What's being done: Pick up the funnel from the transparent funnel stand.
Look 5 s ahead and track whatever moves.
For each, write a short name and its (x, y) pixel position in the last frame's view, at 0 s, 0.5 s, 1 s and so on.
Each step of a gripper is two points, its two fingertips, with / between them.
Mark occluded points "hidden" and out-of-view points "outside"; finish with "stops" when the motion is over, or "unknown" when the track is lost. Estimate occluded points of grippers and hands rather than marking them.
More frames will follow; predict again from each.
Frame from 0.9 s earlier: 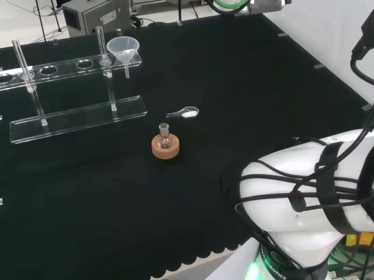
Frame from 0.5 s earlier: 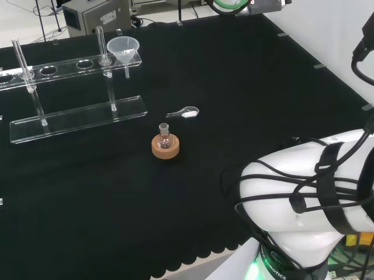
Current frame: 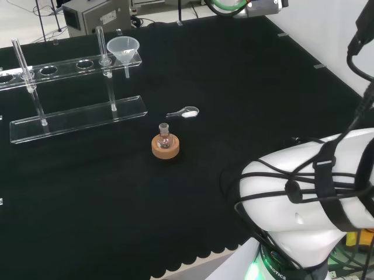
robot gripper: outside outside outside outside (122, 24)/(126, 15) (119, 35)/(124, 23) (115, 47)/(121, 33) (115, 55)/(120, 39) (119, 56)/(123, 41) (119, 58)/(123, 43) (119, 59)/(122, 44)

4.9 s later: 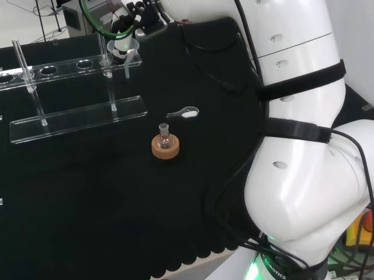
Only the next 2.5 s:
translucent plastic funnel: (124, 52) (124, 51) (123, 50) (124, 47) (125, 31) (126, 19)
robot gripper: (119, 59)/(122, 44) (120, 59)/(123, 45) (121, 59)/(123, 45) (122, 56)/(124, 43) (122, 41)/(125, 28) (122, 29)/(126, 16)

